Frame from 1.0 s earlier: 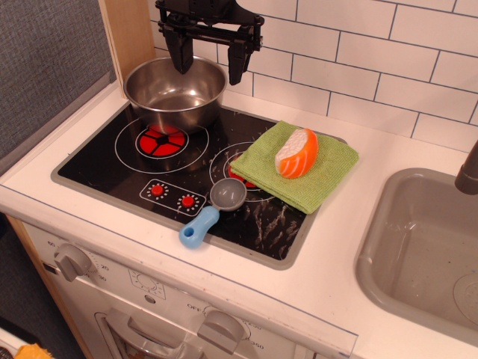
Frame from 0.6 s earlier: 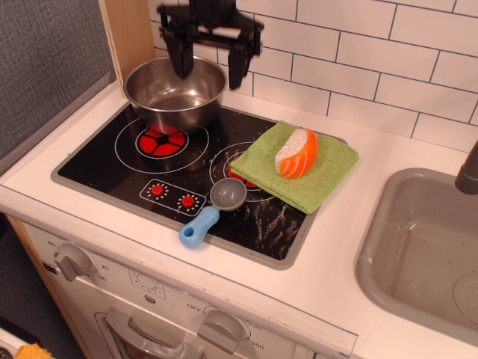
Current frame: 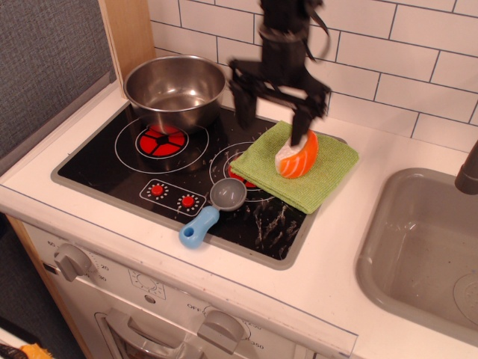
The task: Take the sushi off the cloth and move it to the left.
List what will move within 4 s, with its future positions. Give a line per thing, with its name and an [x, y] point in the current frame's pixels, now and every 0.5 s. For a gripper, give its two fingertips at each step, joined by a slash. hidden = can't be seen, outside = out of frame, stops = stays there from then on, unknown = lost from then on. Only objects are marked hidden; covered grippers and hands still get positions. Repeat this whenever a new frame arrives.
orange and white salmon sushi: [297, 153] [295, 153] [284, 142] [153, 123] [66, 133] [80, 155] [94, 154] stops
black robot gripper: [245, 129]/[296, 145] [267, 150]/[309, 165] [266, 143]/[302, 157] [136, 126]/[174, 137] [48, 138]/[86, 146] [61, 156]/[99, 165] [66, 141]/[112, 147] [65, 118]/[110, 127] [65, 113]/[109, 123]

